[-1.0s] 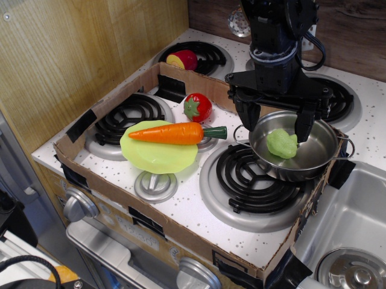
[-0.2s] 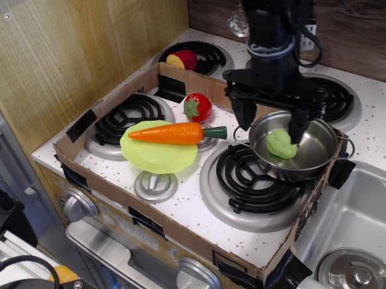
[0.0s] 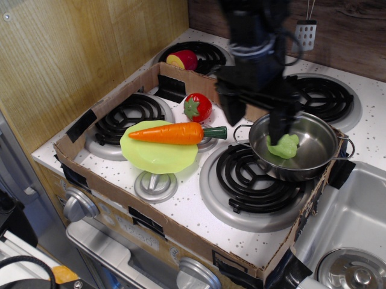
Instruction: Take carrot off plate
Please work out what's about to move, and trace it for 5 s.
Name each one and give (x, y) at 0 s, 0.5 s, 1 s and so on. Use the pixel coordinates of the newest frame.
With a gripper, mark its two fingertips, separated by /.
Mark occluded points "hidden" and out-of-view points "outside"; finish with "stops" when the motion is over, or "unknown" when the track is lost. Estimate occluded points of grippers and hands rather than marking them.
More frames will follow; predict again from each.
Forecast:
orange toy carrot: (177, 134) (177, 134) (177, 134) (177, 134) (177, 134) (177, 130) (174, 111) (186, 139) (209, 201) (217, 226) (215, 231)
black robot gripper: (233, 125)/(274, 144) (199, 119)/(223, 146) (183, 114)/(198, 141) (178, 117)/(190, 144) (175, 123)/(184, 148) (177, 126)/(182, 144) (176, 108)/(180, 126) (182, 135)/(183, 154) (199, 195)/(198, 217) (213, 207)/(209, 235) (224, 188)/(219, 222)

